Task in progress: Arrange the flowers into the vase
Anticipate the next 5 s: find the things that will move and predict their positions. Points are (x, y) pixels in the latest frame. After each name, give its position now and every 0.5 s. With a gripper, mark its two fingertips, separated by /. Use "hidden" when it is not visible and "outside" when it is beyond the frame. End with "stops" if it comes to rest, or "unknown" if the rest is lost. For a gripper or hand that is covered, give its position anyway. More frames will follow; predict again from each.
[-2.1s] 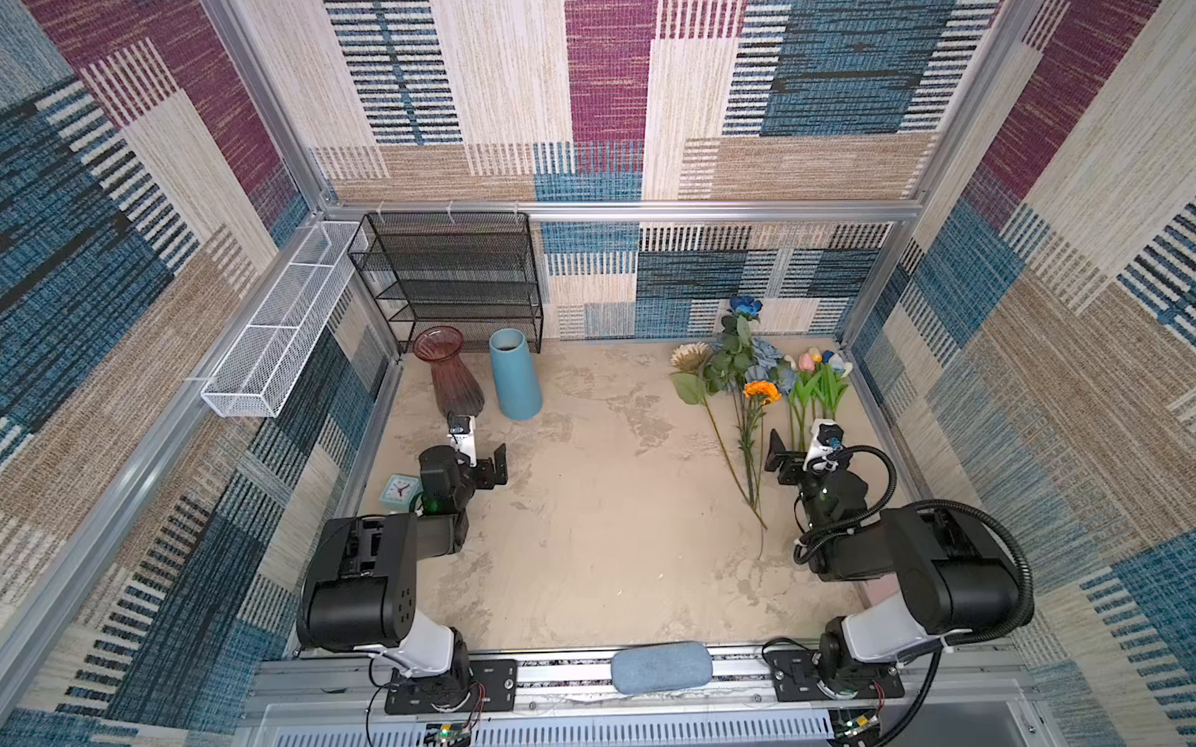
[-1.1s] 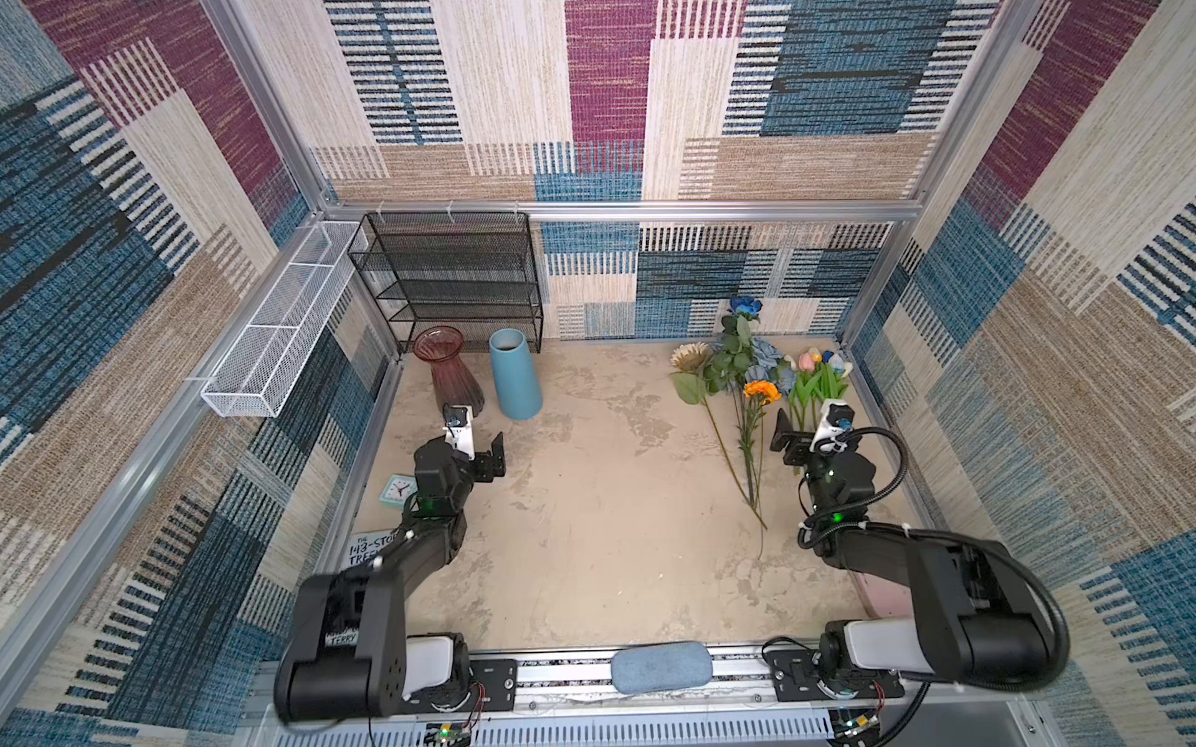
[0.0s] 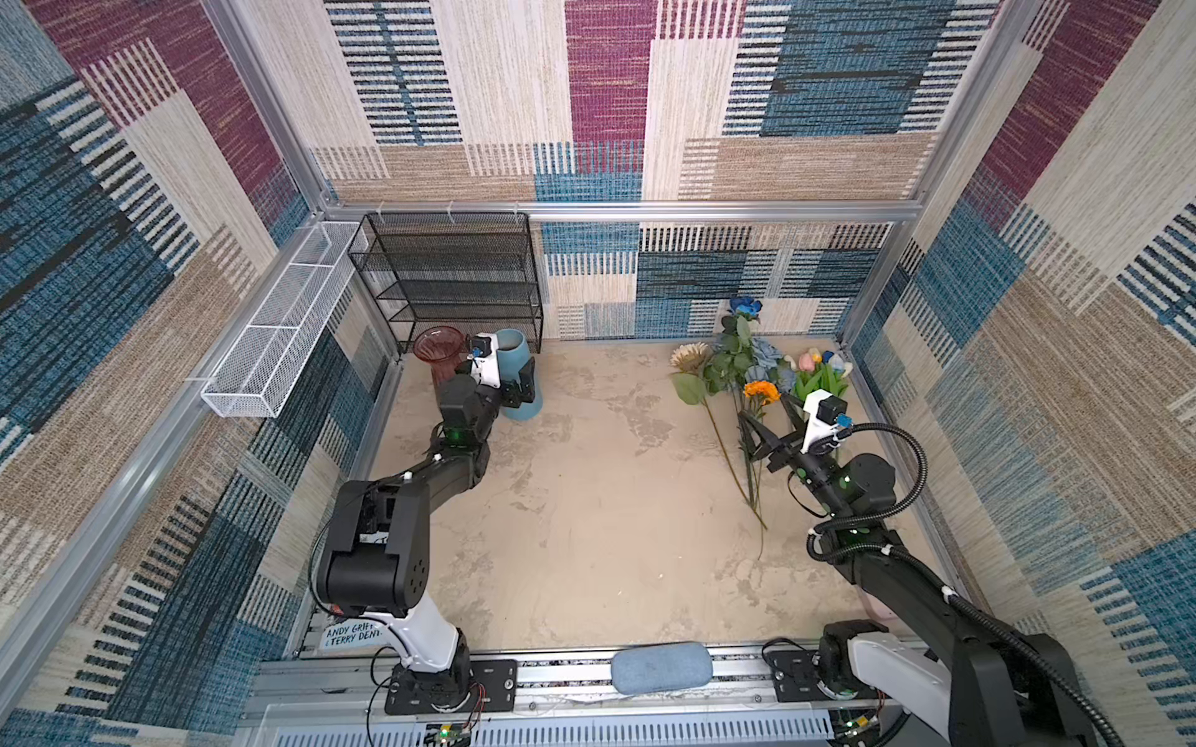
blue ceramic vase: (516, 375) (516, 375) (518, 375) (518, 375) (520, 375) (576, 402) (637, 424) (634, 414) stops
robot's left gripper: (489, 354)/(533, 360) (490, 347)/(533, 352) (494, 346)/(537, 351) (498, 343)/(535, 347) (501, 344)/(538, 349) (566, 372)/(601, 388) (637, 386)/(667, 412) (635, 375)/(664, 402) (625, 362)/(660, 394) (603, 361)/(643, 398) (595, 453)/(628, 494)
robot's right gripper: (741, 413)/(781, 396) (741, 416)/(781, 397) (749, 411)/(792, 396) (751, 411)/(794, 397) (753, 408)/(796, 394) (746, 390)/(788, 378) (744, 373)/(786, 364) (736, 361)/(773, 355) (728, 363)/(764, 359) (717, 363)/(746, 362) (704, 394)/(725, 394)

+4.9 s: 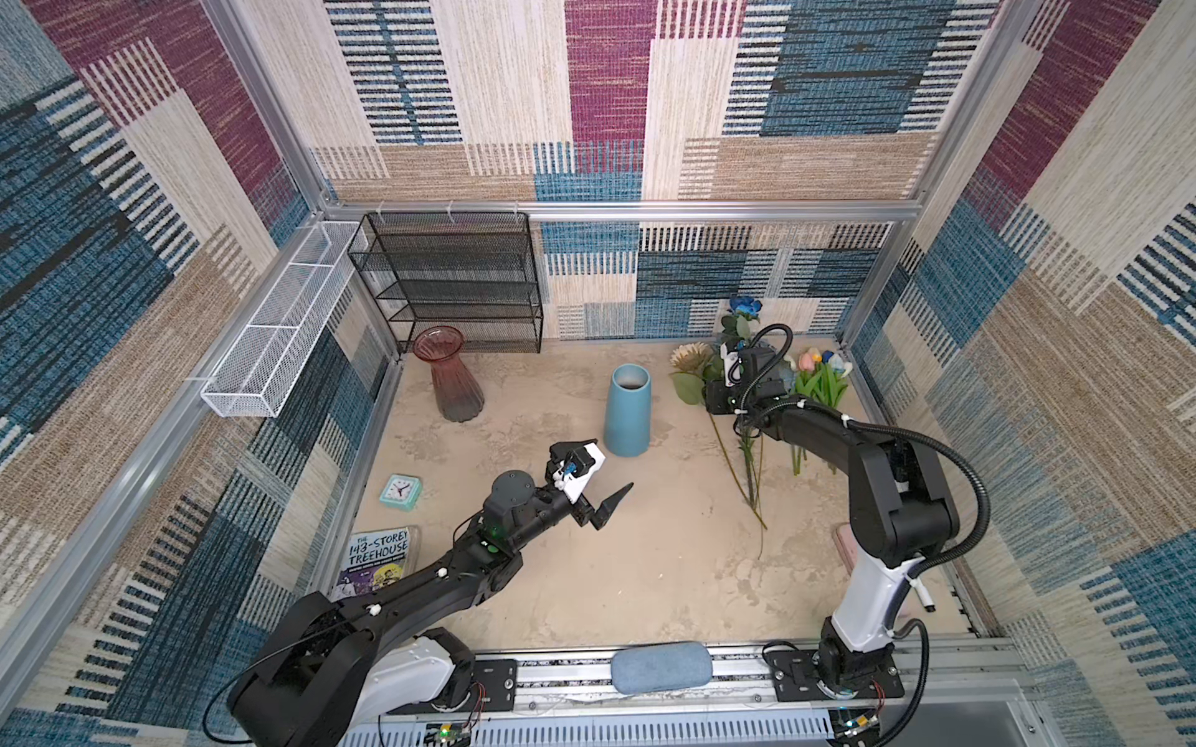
cream sunflower: (714, 422) (714, 422) (713, 422) (708, 418) (702, 387) (687, 284) (662, 222) (640, 235) (634, 307) (644, 331) (656, 336)
robot's left gripper: (598, 442)/(631, 484) (592, 470)/(623, 512) (593, 474)/(625, 518) stops
robot's right gripper: (704, 391)/(725, 390) (699, 404)/(719, 403) (700, 415)/(717, 414) (701, 416)/(705, 416) (697, 391)/(699, 391) (680, 292)/(682, 291) (644, 223)/(645, 222) (633, 253)/(634, 252) (631, 333)/(632, 332) (630, 351)/(633, 348) (626, 354)/(638, 342)

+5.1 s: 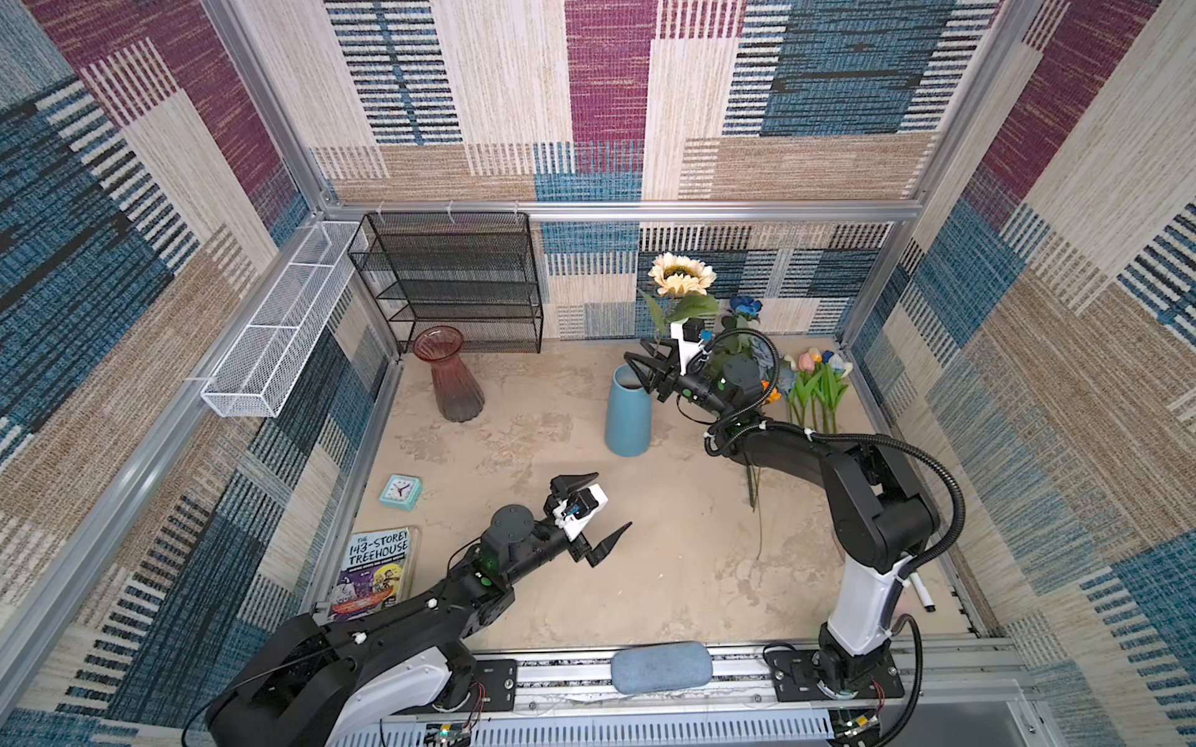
cream sunflower: (658, 336) (635, 324) (611, 327) (602, 329) stops
robot's right gripper: (626, 355)/(641, 340) (637, 357)/(665, 336) (700, 336)/(725, 329) (774, 382)/(786, 386) (804, 387)/(815, 392) (761, 412)/(774, 417) (752, 422)/(761, 425) (761, 407)/(773, 411) (749, 425)/(765, 430) (744, 429)/(757, 433) (747, 426)/(754, 428)

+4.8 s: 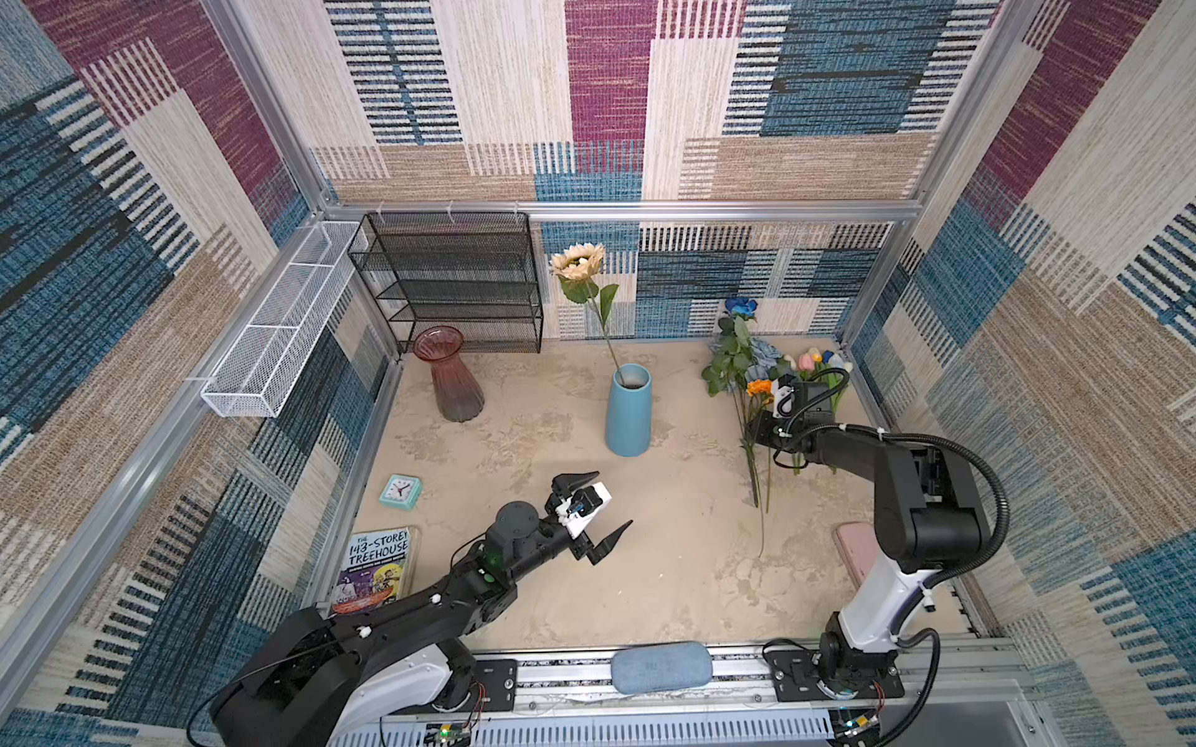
orange flower: (759, 456) (757, 456) (763, 428) (755, 373) (705, 283) (663, 250) (648, 299) (638, 339) (638, 351) stops
robot's right gripper: (747, 426)/(755, 429) (746, 426)/(755, 429) (752, 411)/(757, 412) (754, 352)/(758, 353) (690, 261)/(692, 261) (652, 225)/(654, 224) (641, 276)/(643, 275) (635, 317)/(638, 316) (623, 320)/(638, 317) (636, 328)/(663, 326) (659, 339)/(688, 336)

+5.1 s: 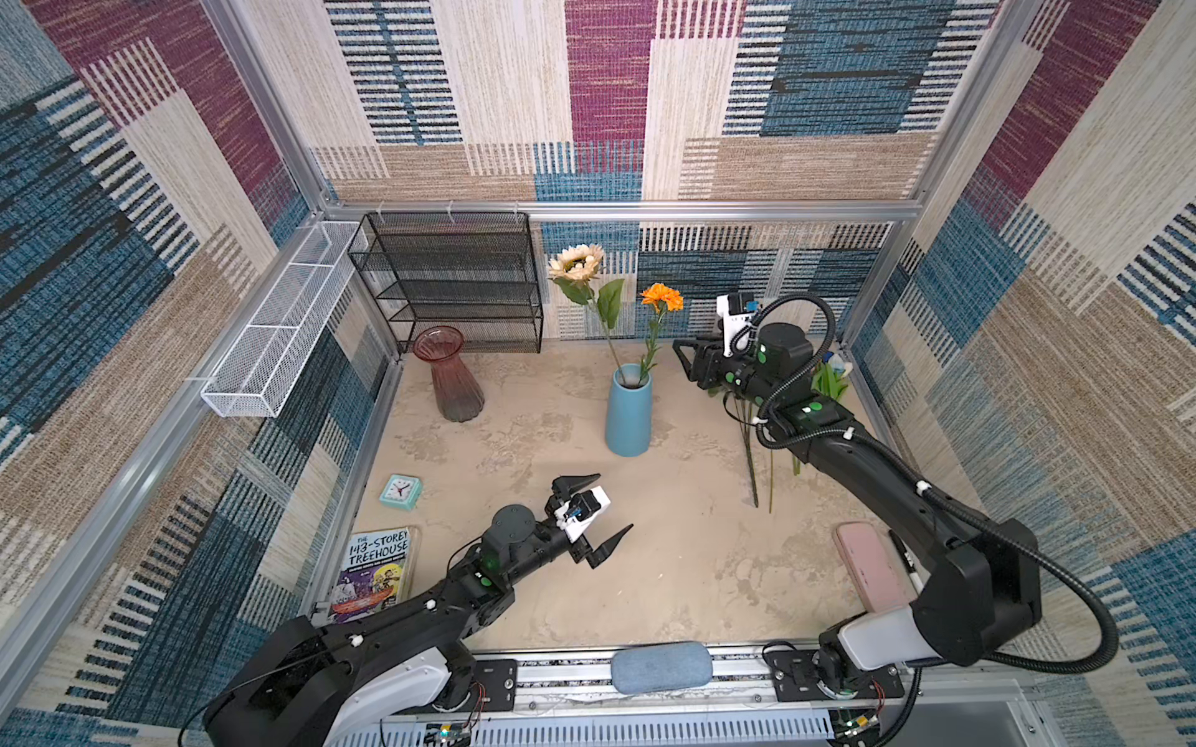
dark blue rose: (755, 388) (755, 388) (755, 388) (755, 388) (759, 378) (768, 356) (787, 328) (788, 285) (743, 227) (705, 198) (674, 224)
robot's right gripper: (675, 344)/(696, 341) (769, 388)/(781, 390) (763, 398)/(778, 401) (756, 402)/(765, 403) (758, 395)/(760, 395) (764, 380)/(766, 380) (783, 352)/(785, 352) (790, 336)/(792, 336) (705, 299)/(706, 297) (673, 264)/(674, 262) (650, 264)/(651, 263)

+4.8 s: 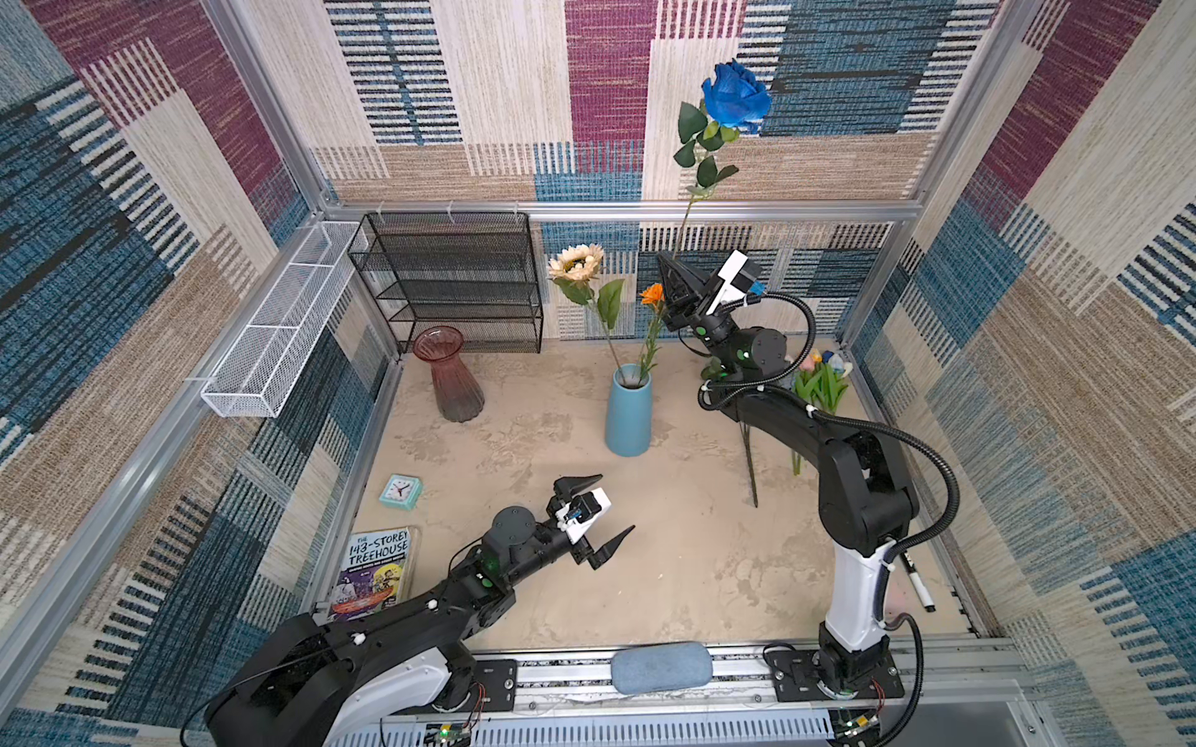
dark blue rose: (693, 204) (645, 258) (627, 296) (621, 313) stops
pale blue rose bouquet: (747, 396) (747, 396) (747, 396) (747, 396) (747, 396) (747, 396) (747, 396) (748, 395) (751, 385) (761, 339) (778, 272)
robot's right gripper: (659, 255)/(660, 253) (636, 301)/(638, 300) (632, 319)/(635, 317) (632, 333)/(644, 326) (659, 336)/(687, 321) (731, 357)/(761, 359) (736, 412)/(764, 416) (738, 430)/(756, 433) (743, 425)/(745, 425) (747, 378)/(749, 378) (736, 333)/(738, 331)

